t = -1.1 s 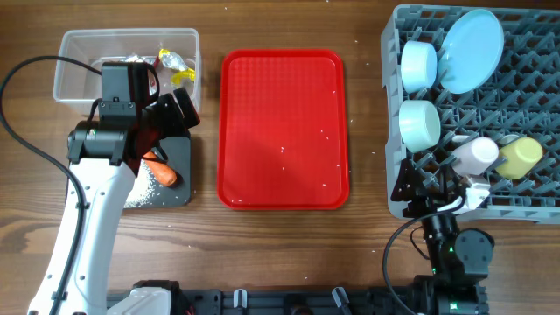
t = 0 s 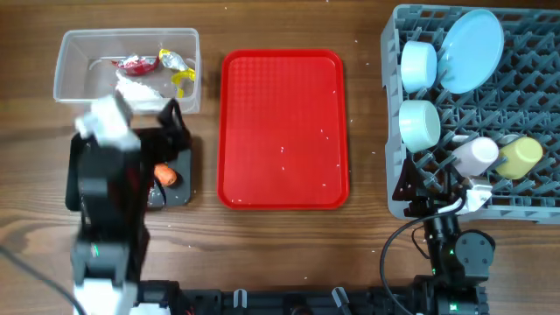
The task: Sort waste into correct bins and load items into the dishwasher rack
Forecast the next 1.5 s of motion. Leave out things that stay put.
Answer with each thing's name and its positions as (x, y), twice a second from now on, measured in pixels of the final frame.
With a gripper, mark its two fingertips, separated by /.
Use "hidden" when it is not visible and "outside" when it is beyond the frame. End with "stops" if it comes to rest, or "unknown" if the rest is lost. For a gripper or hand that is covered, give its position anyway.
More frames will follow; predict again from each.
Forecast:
robot's left gripper: (129, 113)/(175, 99) (137, 165)/(181, 160) (141, 170)/(185, 165) (142, 170)/(185, 166)

